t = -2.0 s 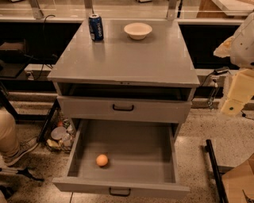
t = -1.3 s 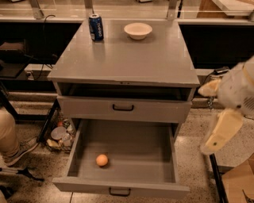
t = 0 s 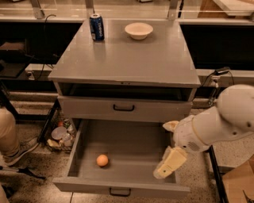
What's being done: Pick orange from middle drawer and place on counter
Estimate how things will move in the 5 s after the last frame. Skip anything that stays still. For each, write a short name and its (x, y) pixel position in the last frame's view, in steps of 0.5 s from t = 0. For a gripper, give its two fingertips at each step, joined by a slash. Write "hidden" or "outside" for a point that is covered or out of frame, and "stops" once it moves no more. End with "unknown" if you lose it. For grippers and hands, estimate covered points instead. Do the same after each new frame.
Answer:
robot gripper: (156, 176)/(163, 126) (142, 173)/(152, 129) (136, 169)/(149, 128) (135, 169)/(147, 129) (131, 170)/(142, 129) (127, 169)/(136, 130) (121, 167)/(129, 130) (116, 166)/(122, 131) (109, 168)/(116, 134) (105, 171)/(110, 137) (102, 174)/(106, 140)

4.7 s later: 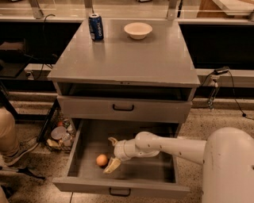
orange: (102, 160) (102, 160) (102, 160) (103, 160) (108, 156) (119, 150) (136, 143) (147, 138) (148, 138) (158, 121) (169, 99)
robot gripper: (104, 172)/(108, 138) (102, 175)/(104, 142) (99, 175)/(100, 148) (100, 167)/(99, 154) (104, 164)/(104, 151) (114, 158)/(114, 144) (130, 151)/(131, 136) (141, 146)/(141, 130) (142, 146)/(142, 130) (150, 128)/(152, 113) (162, 106)/(163, 91)

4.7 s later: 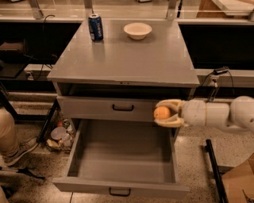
orange: (162, 113) (172, 91) (171, 73) (163, 61) (154, 62) (148, 65) (146, 63) (147, 61) stops
robot gripper: (155, 121)/(156, 105) (165, 99)/(166, 84) (165, 81)/(165, 67) (157, 69)/(156, 56) (148, 70)/(147, 57) (142, 72)/(142, 59) (140, 69)/(141, 57) (139, 66)/(142, 55) (139, 66)/(143, 55) (140, 66)/(145, 55) (140, 73)/(152, 49)

